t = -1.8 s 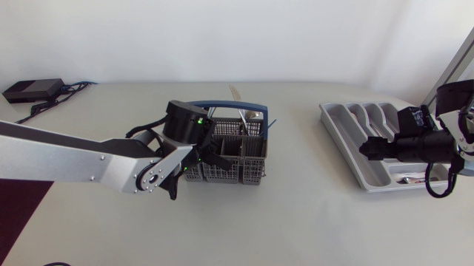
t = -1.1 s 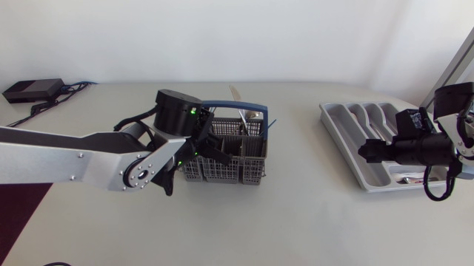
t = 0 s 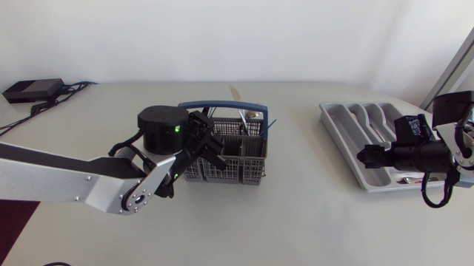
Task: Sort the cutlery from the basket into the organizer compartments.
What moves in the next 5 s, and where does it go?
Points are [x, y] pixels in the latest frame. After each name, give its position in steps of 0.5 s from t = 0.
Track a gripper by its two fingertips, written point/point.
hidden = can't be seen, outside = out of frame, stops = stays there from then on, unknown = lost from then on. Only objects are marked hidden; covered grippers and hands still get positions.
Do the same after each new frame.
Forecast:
silver fork: hidden hidden hidden hidden hidden hidden hidden hidden [218, 108] [229, 121] [242, 131]
robot's left gripper: [206, 125]/[220, 136] [208, 123]/[220, 133] [210, 118]/[221, 126] [212, 115]/[218, 119] [219, 117]/[219, 117] [221, 125]/[221, 125] [215, 108]/[215, 108] [205, 74]/[205, 74] [201, 53]/[201, 53] [231, 92]/[231, 92] [244, 96]/[244, 96]
robot's right gripper: [355, 157]/[376, 158] [356, 156]/[377, 157] [356, 157]/[377, 157] [356, 157]/[377, 157] [355, 157]/[377, 158] [355, 158]/[376, 158] [349, 158]/[370, 157] [347, 149]/[369, 147] [323, 145]/[343, 137] [283, 133]/[301, 125] [244, 131]/[262, 124]

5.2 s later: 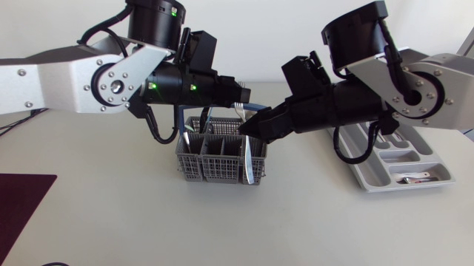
silver fork: [245, 132] [247, 133] [243, 135] [257, 139] [294, 142] [367, 127] [389, 112] [382, 121] [377, 128] stops
robot's left gripper: [246, 99]/[246, 99] [247, 100]/[247, 100] [247, 99]/[248, 99] [240, 89]/[253, 91] [207, 39]/[226, 37] [184, 70]/[202, 77] [174, 112]/[190, 123] [170, 126]/[184, 138] [170, 126]/[184, 138] [168, 133]/[182, 146] [161, 135]/[174, 147]
robot's right gripper: [237, 131]/[254, 125] [236, 129]/[245, 126] [242, 127]/[244, 126] [238, 138]/[239, 138] [292, 134]/[293, 134] [368, 123]/[369, 123] [386, 110]/[386, 110] [381, 120]/[382, 120] [376, 128]/[384, 128] [382, 111]/[400, 109] [317, 104]/[337, 93]

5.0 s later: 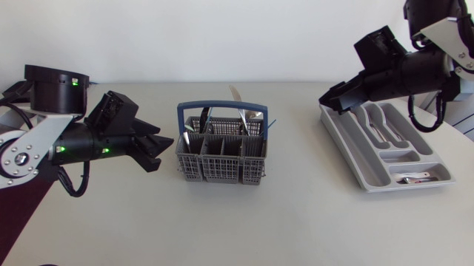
robot's left gripper: [161, 135]/[174, 147] [165, 136]/[178, 147] [163, 137]/[174, 147] [164, 145]/[175, 153] [161, 148]/[172, 156] [164, 152]/[174, 159] [166, 153]/[176, 160] [169, 154]/[179, 161] [169, 156]/[179, 163] [167, 150]/[177, 158] [169, 135]/[179, 145]
robot's right gripper: [317, 104]/[337, 93] [240, 127]/[262, 113] [198, 141]/[220, 128] [181, 152]/[203, 139] [179, 149]/[200, 138] [179, 147]/[197, 138] [180, 146]/[191, 140] [181, 145]/[193, 139] [182, 140]/[193, 135] [190, 145]/[207, 134] [197, 143]/[216, 130]

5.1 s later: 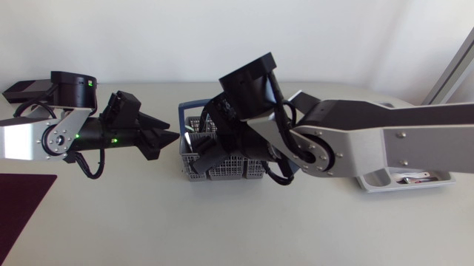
small silver spoon: [192, 151] [192, 151] [192, 151] [192, 151] hidden hidden [192, 151] [195, 152] [203, 157] [210, 161] hidden
gray cutlery basket with blue handle: [224, 145] [224, 145] [224, 145] [224, 145] [224, 145] [224, 145] [225, 145] [227, 145] [233, 145] [239, 146] [241, 147]
robot's left gripper: [170, 131]/[180, 141] [176, 135]/[185, 148] [184, 120]/[190, 137] [188, 128]/[193, 145] [194, 138]/[199, 156] [191, 135]/[198, 152] [162, 132]/[173, 147] [177, 150]/[186, 163] [191, 161]/[199, 175] [197, 165]/[204, 178] [180, 146]/[188, 156]
robot's right gripper: [199, 145]/[219, 132] [224, 144]/[244, 131] [236, 151]/[255, 136] [251, 155]/[271, 140] [260, 156]/[279, 141] [261, 158]/[280, 143] [260, 154]/[279, 141] [260, 154]/[280, 140] [245, 152]/[263, 139] [220, 156]/[237, 144] [208, 158]/[225, 147]

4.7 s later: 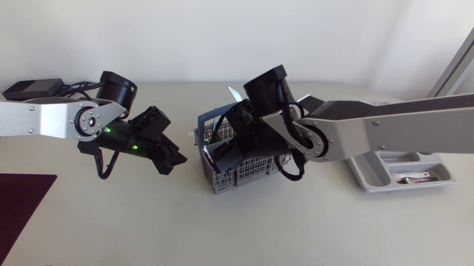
small silver spoon: [213, 163] hidden hidden hidden hidden hidden hidden hidden [258, 118] [333, 120] [389, 139]
robot's left gripper: [179, 155]/[187, 166] [184, 148]/[192, 158] [190, 149]/[196, 159] [194, 154]/[200, 165] [196, 154]/[202, 165] [198, 159]/[204, 170] [199, 160]/[205, 171] [197, 155]/[203, 167] [193, 140]/[200, 153] [187, 132]/[195, 145] [184, 129]/[192, 144]
robot's right gripper: [214, 156]/[231, 144] [206, 159]/[223, 148] [203, 154]/[215, 147] [199, 157]/[212, 148] [204, 150]/[206, 148] [206, 154]/[207, 153] [210, 154]/[211, 152] [209, 123]/[210, 122] [254, 99]/[256, 98] [344, 102]/[346, 102] [419, 128]/[419, 128]

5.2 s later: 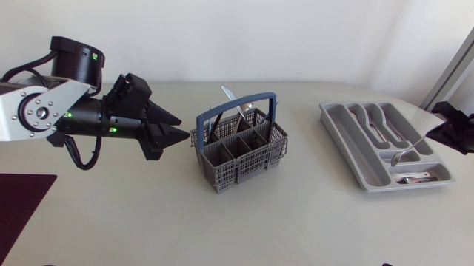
small silver spoon: [411, 147] [423, 155] [414, 153] [381, 143] [340, 136] [317, 136] [313, 136] [308, 137] [302, 136] [293, 132] [294, 152]
robot's left gripper: [182, 128]/[190, 142] [178, 127]/[187, 141] [184, 125]/[193, 142] [231, 121]/[239, 141] [276, 129]/[286, 147] [294, 144]/[304, 161] [302, 137]/[315, 151] [301, 139]/[314, 152] [309, 154]/[309, 154] [296, 147]/[296, 147] [288, 161]/[288, 161]
robot's right gripper: [425, 136]/[426, 136] [442, 147]/[442, 147] [436, 149]/[436, 149] [387, 136]/[387, 136] [341, 121]/[341, 121] [321, 118]/[321, 118] [317, 122]/[317, 122] [316, 123]/[316, 123] [317, 128]/[317, 128] [325, 130]/[333, 131] [330, 130]/[340, 133]

